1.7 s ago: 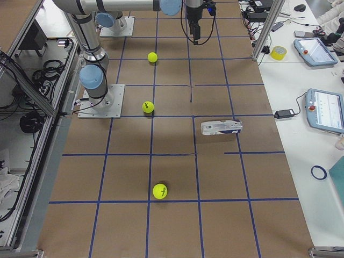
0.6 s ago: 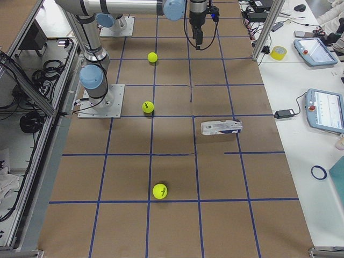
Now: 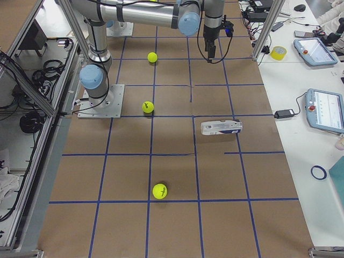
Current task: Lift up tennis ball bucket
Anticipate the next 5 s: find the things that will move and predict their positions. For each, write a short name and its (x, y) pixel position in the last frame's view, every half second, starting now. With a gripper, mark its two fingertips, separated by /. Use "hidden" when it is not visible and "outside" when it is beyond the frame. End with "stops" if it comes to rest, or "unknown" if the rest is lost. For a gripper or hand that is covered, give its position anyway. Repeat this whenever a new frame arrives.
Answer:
clear tennis ball can: (221, 127) (221, 127) (221, 127) (222, 127) (222, 126) (222, 125) (222, 110) (217, 89) (209, 69) (203, 60) (197, 52)
robot's right gripper: (211, 55)/(214, 65) (228, 78)/(232, 90) (233, 104)/(238, 117) (234, 117)/(239, 129) (232, 120)/(238, 133) (232, 122)/(237, 131) (235, 107)/(240, 115) (229, 80)/(235, 86) (215, 59)/(219, 64) (206, 49)/(210, 54) (199, 42)/(207, 45)

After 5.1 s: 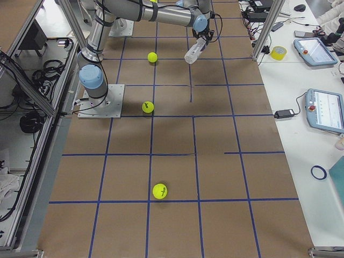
robot's left gripper: outside outside outside outside outside outside outside outside/(190, 3) (194, 14)/(195, 20) (197, 28)/(199, 32) (196, 36)/(199, 38)
robot's right gripper: (198, 43)/(206, 45) (196, 43)/(204, 43) (193, 44)/(201, 42) (191, 43)/(199, 41) (190, 40)/(202, 37) (198, 42)/(211, 40) (208, 43)/(222, 42) (206, 34)/(221, 36) (200, 29)/(213, 34) (195, 28)/(205, 35) (192, 28)/(199, 37)

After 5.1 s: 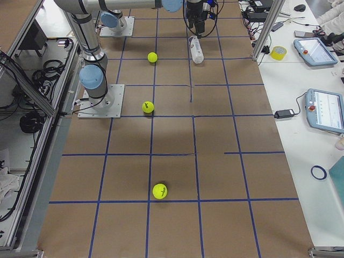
clear tennis ball can: (196, 49) (196, 49) (196, 48) (196, 47) (199, 42) (206, 32) (206, 32) (204, 33) stops
robot's left gripper: (196, 36)/(198, 39) (195, 38)/(198, 40) (196, 39)/(197, 39) (198, 34)/(198, 34) (200, 24)/(201, 24) (207, 19)/(207, 20) (205, 24)/(205, 25) (203, 25)/(204, 25) (205, 27)/(205, 28) (205, 24)/(205, 29) (205, 13)/(206, 22)

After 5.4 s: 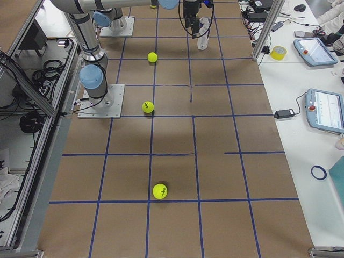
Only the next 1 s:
robot's left gripper: (199, 1)/(200, 9) outside/(183, 2) outside

